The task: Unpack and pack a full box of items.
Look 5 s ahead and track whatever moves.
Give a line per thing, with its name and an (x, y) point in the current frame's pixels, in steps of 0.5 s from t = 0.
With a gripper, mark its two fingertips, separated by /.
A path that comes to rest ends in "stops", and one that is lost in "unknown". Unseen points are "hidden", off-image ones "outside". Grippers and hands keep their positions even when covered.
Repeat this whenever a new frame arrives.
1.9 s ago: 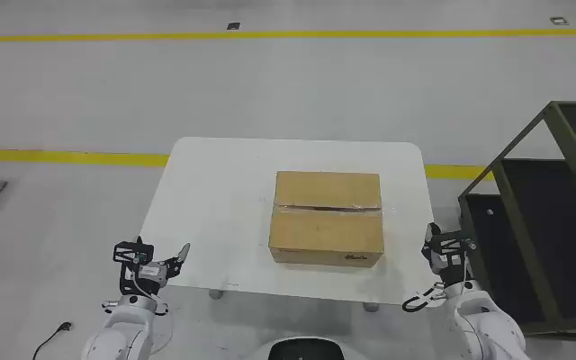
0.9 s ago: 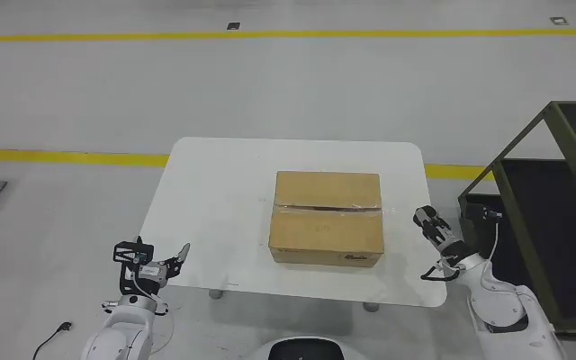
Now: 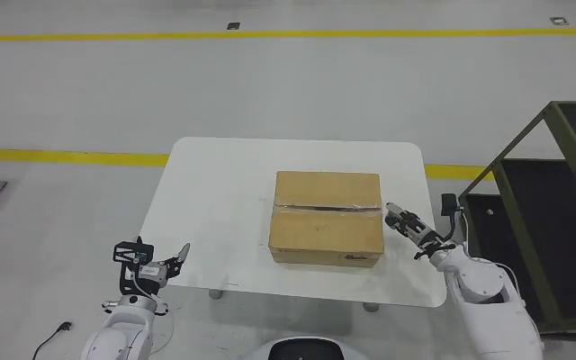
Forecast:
clear packing tape strip: (331, 210) (331, 208) (329, 204) (322, 198) (314, 192) (308, 187) (307, 187) (306, 187) (303, 188) (300, 190) (295, 193)
robot's left gripper: (135, 239)/(191, 246) (135, 239)/(191, 246) (135, 239)/(191, 246) (147, 230)/(203, 239) (194, 218)/(245, 237) (215, 217)/(263, 239) (258, 219)/(301, 244) (271, 215)/(314, 240) (280, 196)/(325, 216) (290, 190)/(319, 202) (299, 187)/(300, 187)
robot's right gripper: (386, 203)/(388, 214) (384, 192)/(384, 192) (371, 179)/(371, 179) (359, 170)/(359, 170) (326, 159)/(326, 159) (322, 162)/(323, 162) (325, 160)/(325, 160) (321, 163)/(321, 163) (315, 167)/(316, 167) (312, 171)/(312, 170) (304, 176)/(320, 165)

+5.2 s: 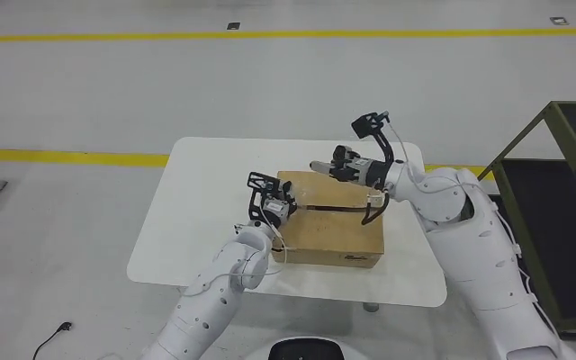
clear packing tape strip: (292, 194) (276, 193) (275, 194) (270, 194) (262, 194) (260, 193) (257, 194) (259, 199) (262, 206) (265, 209) (270, 208)
robot's left gripper: (292, 184)/(293, 184) (250, 176)/(269, 178) (224, 182)/(269, 186) (220, 190)/(259, 184) (217, 198)/(247, 184) (218, 200)/(246, 184) (217, 202)/(245, 186) (228, 213)/(250, 195) (221, 218)/(255, 219) (226, 215)/(253, 213) (216, 219)/(255, 229)
robot's right gripper: (310, 169)/(336, 157) (317, 180)/(335, 180) (316, 193)/(318, 193) (314, 200)/(314, 200) (313, 197)/(313, 197) (288, 193)/(288, 193) (278, 202)/(278, 202) (277, 201)/(277, 201) (277, 199)/(277, 199) (279, 196)/(279, 196) (278, 194)/(279, 194)

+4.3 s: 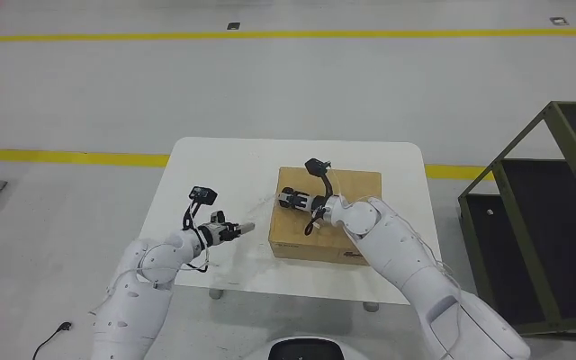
clear packing tape strip: (263, 210) (268, 209) (272, 207) (277, 206) (275, 204) (275, 202) (273, 201) (272, 200) (265, 199) (267, 202) (270, 204)
robot's left gripper: (221, 218)/(255, 226) (215, 216)/(246, 213) (231, 213)/(273, 232) (240, 198)/(284, 216) (233, 180)/(276, 200) (233, 179)/(275, 199) (230, 177)/(273, 196) (231, 176)/(271, 196) (218, 171)/(258, 192) (222, 184)/(261, 203) (223, 174)/(265, 189)
robot's right gripper: (278, 196)/(279, 196) (279, 195)/(279, 195) (276, 192)/(276, 192) (277, 173)/(294, 174) (303, 176)/(322, 176) (316, 185)/(335, 183) (325, 185)/(334, 184) (330, 188)/(337, 187) (328, 187)/(336, 186) (326, 188)/(334, 187) (347, 186)/(352, 186)

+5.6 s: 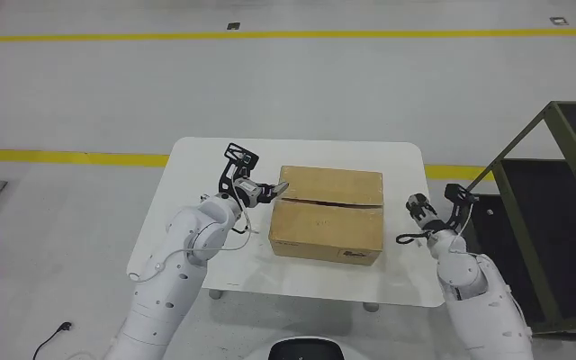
brown cardboard box: (328, 215) (303, 217) (301, 217) (300, 218) (300, 217) (301, 217) (303, 227) (304, 238) (306, 231) stops
clear packing tape strip: (270, 205) (248, 209) hidden hidden hidden hidden hidden hidden hidden hidden hidden
robot's left gripper: (246, 164)/(289, 186) (247, 164)/(289, 186) (275, 173)/(307, 212) (284, 170)/(306, 212) (285, 167)/(303, 203) (297, 185)/(299, 188) (302, 194)/(304, 197) (286, 160)/(312, 194) (276, 143)/(311, 176) (273, 142)/(308, 172) (255, 136)/(296, 161)
robot's right gripper: (409, 196)/(409, 196) (356, 198)/(356, 198) (372, 186)/(372, 186) (375, 191)/(376, 191) (374, 192)/(374, 192) (374, 188)/(374, 188) (381, 177)/(381, 177) (387, 175)/(388, 176) (389, 178)/(389, 179) (372, 176)/(372, 176) (349, 173)/(349, 173)

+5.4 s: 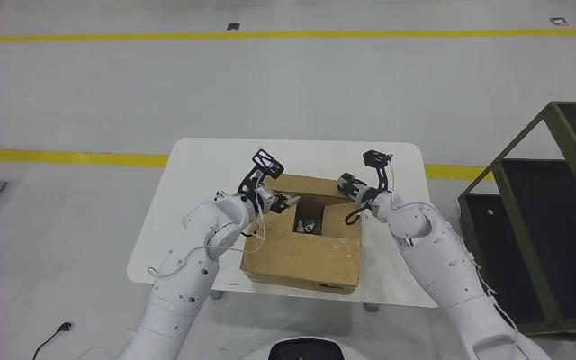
robot's left gripper: (263, 169)/(301, 201) (267, 174)/(303, 206) (295, 199)/(315, 243) (303, 206)/(324, 248) (309, 218)/(328, 257) (309, 230)/(332, 262) (306, 229)/(328, 261) (304, 233)/(323, 264) (307, 232)/(322, 262) (315, 242)/(315, 242) (308, 193)/(324, 217)
robot's right gripper: (337, 180)/(337, 180) (371, 162)/(371, 162) (385, 185)/(385, 185) (373, 196)/(373, 196) (382, 200)/(382, 200) (385, 209)/(385, 209) (380, 216)/(380, 216) (374, 218)/(375, 219) (376, 217)/(376, 217) (378, 209)/(378, 209) (357, 210)/(367, 208)

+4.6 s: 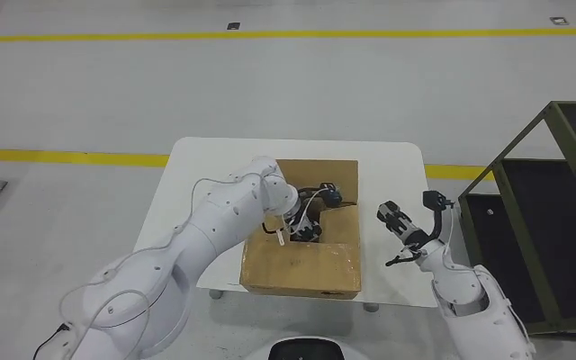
brown cardboard box: (302, 232) (302, 232) (302, 232) (302, 232) (302, 233) (302, 226) (302, 219) (304, 213) (304, 209) (303, 206) (298, 198)
robot's left gripper: (315, 239)/(315, 240) (305, 184)/(326, 209) (280, 163)/(308, 192) (251, 154)/(289, 180) (251, 154)/(289, 180) (251, 154)/(289, 180) (255, 158)/(291, 186) (265, 171)/(293, 203) (269, 198)/(292, 231) (280, 208)/(301, 244) (290, 218)/(294, 228)
robot's right gripper: (378, 206)/(378, 206) (353, 217)/(364, 214) (342, 240)/(353, 237) (346, 238)/(358, 235) (340, 250)/(352, 246) (336, 246)/(336, 246) (343, 214)/(343, 214) (343, 215)/(343, 215) (344, 215)/(344, 215) (344, 208)/(344, 208) (342, 206)/(343, 205)

